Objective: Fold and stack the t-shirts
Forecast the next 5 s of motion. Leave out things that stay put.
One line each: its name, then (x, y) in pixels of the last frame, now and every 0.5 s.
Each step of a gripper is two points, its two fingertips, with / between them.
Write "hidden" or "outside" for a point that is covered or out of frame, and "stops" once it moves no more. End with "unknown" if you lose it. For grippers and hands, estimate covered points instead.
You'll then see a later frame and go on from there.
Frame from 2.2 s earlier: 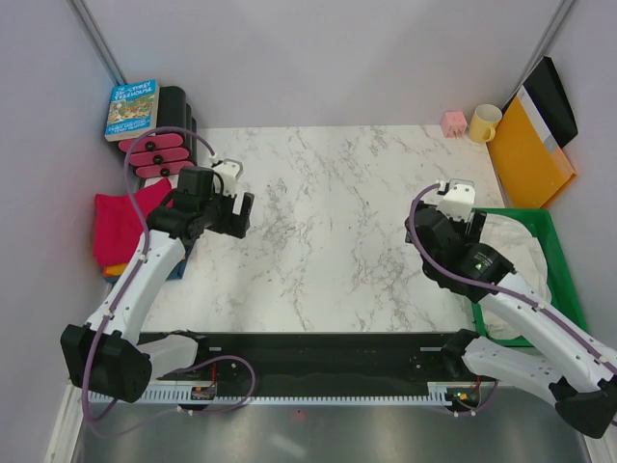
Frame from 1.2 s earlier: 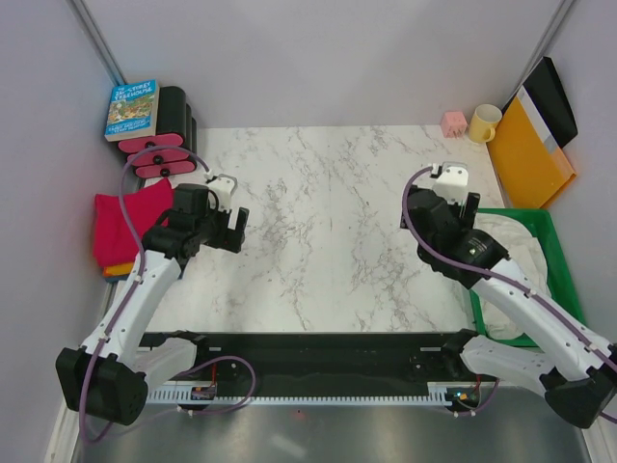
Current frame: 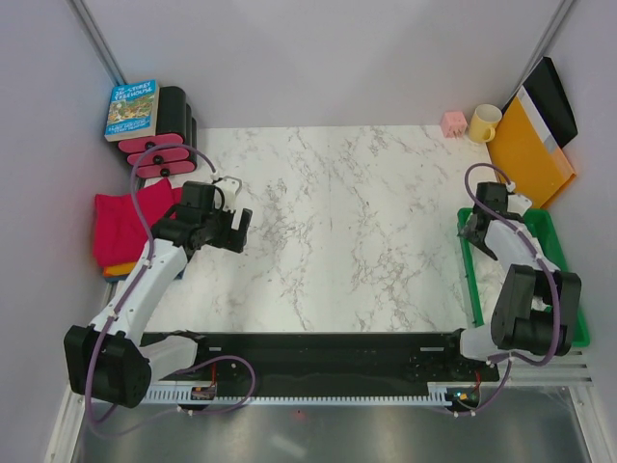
white t-shirt: (510, 274) (504, 265) (470, 242) (375, 236) (290, 265) (304, 260) (312, 257) stops
robot's left gripper: (214, 231)/(244, 240) (213, 230)/(244, 240) (212, 229)/(243, 239) (214, 228)/(244, 238) (210, 226)/(242, 236) (224, 236)/(252, 247) (234, 252)/(256, 263) (238, 234)/(262, 245) (263, 242)/(280, 253) (270, 242)/(270, 242) (263, 233)/(263, 233)
robot's right gripper: (472, 240)/(492, 254) (478, 247)/(478, 247) (465, 169)/(465, 169) (313, 199)/(313, 199) (281, 208)/(281, 208) (310, 206)/(310, 206) (332, 204)/(332, 204) (323, 201)/(339, 201) (337, 196)/(353, 197) (341, 204)/(356, 205) (367, 261)/(383, 263)

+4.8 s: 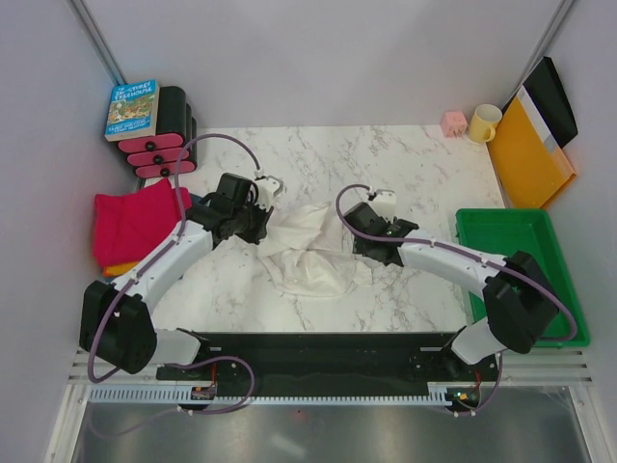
white t-shirt: (309, 254) (308, 253) (308, 253) (307, 245) (317, 175) (316, 156) (316, 173) (346, 188) (351, 179) (334, 202) (324, 198)
robot's left gripper: (265, 234)/(265, 234) (263, 233)/(263, 233) (263, 233)/(263, 233) (255, 227)/(255, 227) (145, 113)/(145, 113) (172, 169)/(172, 169) (158, 116)/(158, 116) (222, 128)/(222, 128) (234, 81)/(234, 81) (230, 199)/(230, 199) (200, 182)/(200, 182)
robot's right gripper: (362, 245)/(379, 247) (355, 270)/(370, 272) (359, 275)/(374, 279) (368, 271)/(368, 271) (481, 106)/(481, 106) (462, 163)/(462, 163) (466, 125)/(466, 125) (487, 149)/(487, 149) (474, 99)/(474, 99) (430, 215)/(430, 215) (477, 196)/(477, 196)

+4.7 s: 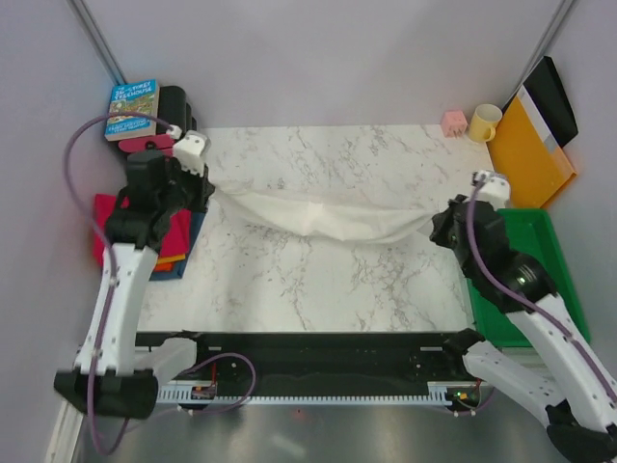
white t-shirt: (323, 218) (324, 186) (325, 155) (327, 144) (325, 182) (323, 206) stops
robot's left gripper: (213, 188)/(213, 188) (213, 190)/(213, 190) (233, 95)/(233, 95) (224, 130)/(224, 130) (213, 188)/(244, 199) (280, 198)/(304, 217) (288, 196)/(311, 213) (367, 231)/(380, 260) (370, 245)/(381, 271) (376, 255)/(376, 255) (312, 218)/(312, 218)
robot's right gripper: (436, 217)/(436, 217) (463, 193)/(463, 193) (436, 92)/(436, 92) (443, 147)/(443, 147) (426, 199)/(457, 208) (425, 217)/(455, 225) (423, 230)/(448, 238) (428, 236)/(453, 246) (429, 233)/(454, 243) (428, 235)/(453, 245) (419, 240)/(443, 250)

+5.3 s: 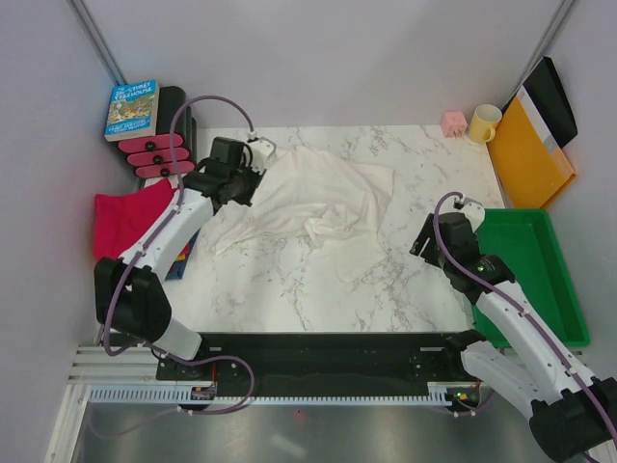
white t-shirt: (316, 205) (316, 205) (316, 205) (316, 205) (316, 205) (316, 205) (316, 205) (316, 205) (316, 205) (290, 196) (264, 204)
robot's left gripper: (253, 193)/(253, 193) (269, 213)/(284, 227) (324, 263)/(332, 280) (337, 264)/(345, 281) (338, 278)/(345, 294) (344, 286)/(344, 286) (336, 278)/(343, 295) (340, 276)/(345, 287) (345, 279)/(345, 279) (232, 195)/(232, 195) (140, 222)/(140, 222)
robot's right gripper: (416, 242)/(439, 252) (411, 242)/(434, 251) (413, 245)/(437, 254) (415, 240)/(439, 250) (414, 241)/(437, 251) (413, 239)/(436, 250) (412, 242)/(434, 252) (412, 243)/(435, 253) (412, 244)/(435, 254) (405, 240)/(427, 250) (380, 221)/(401, 228)

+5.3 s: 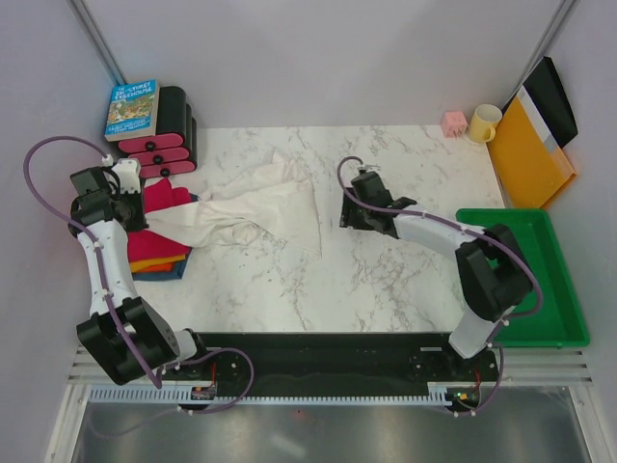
white t-shirt: (251, 208) (251, 208) (251, 208) (251, 208) (248, 207) (266, 188) (301, 167) (318, 194) (323, 228) (332, 225) (322, 189)
robot's left gripper: (144, 221)/(144, 221) (146, 223)/(146, 223) (149, 225)/(149, 225) (150, 227)/(150, 227) (150, 226)/(150, 226) (124, 143)/(124, 143) (107, 112)/(107, 112) (105, 138)/(105, 138) (137, 129)/(137, 129) (204, 126)/(204, 126) (208, 122)/(208, 122)
robot's right gripper: (342, 221)/(361, 223) (312, 248)/(330, 245) (311, 258)/(327, 255) (318, 255)/(325, 254) (333, 253)/(333, 253) (370, 95)/(370, 95) (438, 85)/(438, 85) (568, 108)/(568, 108) (463, 152)/(463, 152) (447, 146)/(447, 146) (429, 137)/(429, 137)

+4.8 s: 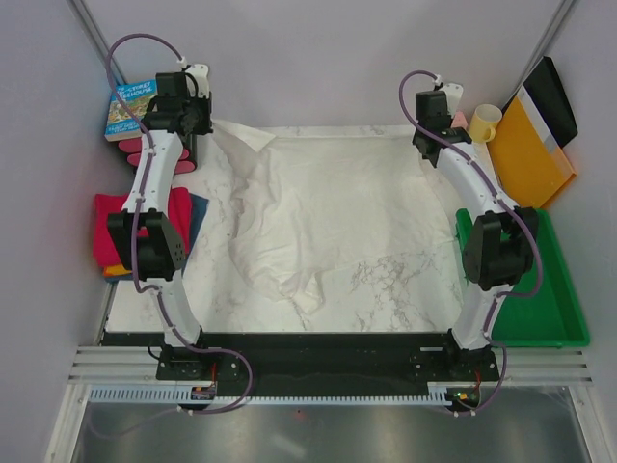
white t-shirt: (330, 205) (308, 157) (290, 160) (308, 193) (323, 204) (323, 201) (327, 233) (333, 236) (333, 216) (333, 204) (333, 205)
robot's left gripper: (209, 124)/(209, 124) (181, 76)/(181, 76) (39, 174)/(39, 174) (103, 160)/(103, 160) (138, 120)/(138, 120) (27, 205)/(27, 205) (157, 136)/(157, 136) (219, 143)/(219, 143) (236, 108)/(236, 108) (249, 109)/(249, 109) (246, 115)/(246, 115)
robot's right gripper: (432, 138)/(432, 138) (443, 102)/(443, 102) (574, 103)/(574, 103) (518, 135)/(518, 135) (503, 135)/(503, 135) (559, 116)/(559, 116) (465, 137)/(465, 137) (429, 170)/(429, 170) (426, 145)/(426, 145) stops

